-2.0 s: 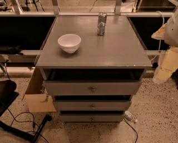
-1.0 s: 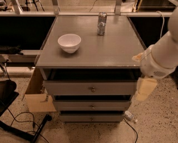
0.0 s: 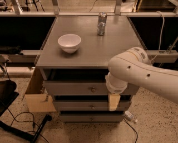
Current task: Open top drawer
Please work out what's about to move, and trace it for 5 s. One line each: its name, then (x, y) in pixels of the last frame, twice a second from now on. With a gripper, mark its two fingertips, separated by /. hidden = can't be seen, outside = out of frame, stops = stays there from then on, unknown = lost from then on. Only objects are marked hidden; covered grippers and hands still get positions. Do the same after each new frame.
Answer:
gray wooden drawer: (93, 82) (93, 82) (93, 82) (93, 83) (93, 83) (93, 84) (93, 85) (93, 85) (93, 87) (93, 88) (93, 89)
robot gripper: (112, 110)/(106, 77) (107, 108)/(104, 77) (106, 105)/(104, 79) (106, 103)/(105, 83) (107, 94)/(107, 89) (108, 94)/(107, 89) (108, 94)/(108, 90) (109, 94)/(109, 90) (109, 95)/(109, 91) (110, 96)/(110, 92) (112, 97)/(112, 94)

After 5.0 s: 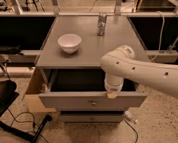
gray wooden drawer: (93, 89) (93, 90) (93, 91) (93, 91) (93, 91) (93, 91) (93, 91) (93, 92) (93, 94) (93, 97) (93, 99)
robot gripper: (112, 97)/(112, 94) (114, 98)/(114, 95) (114, 99)/(114, 96) (113, 102)/(113, 94) (112, 108)/(113, 89) (114, 117)/(112, 85) (115, 124)/(113, 92) (114, 127)/(114, 101) (115, 118)/(115, 107) (116, 120)/(116, 111) (117, 122)/(117, 115)

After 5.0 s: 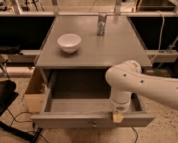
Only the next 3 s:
gray wooden drawer: (93, 99) (94, 102) (94, 105) (93, 108) (94, 109) stops
robot gripper: (117, 122)/(117, 115) (120, 127)/(120, 120) (123, 133)/(123, 126) (125, 138)/(125, 131) (126, 140)/(126, 133) (126, 141)/(126, 131) (127, 142)/(125, 126)

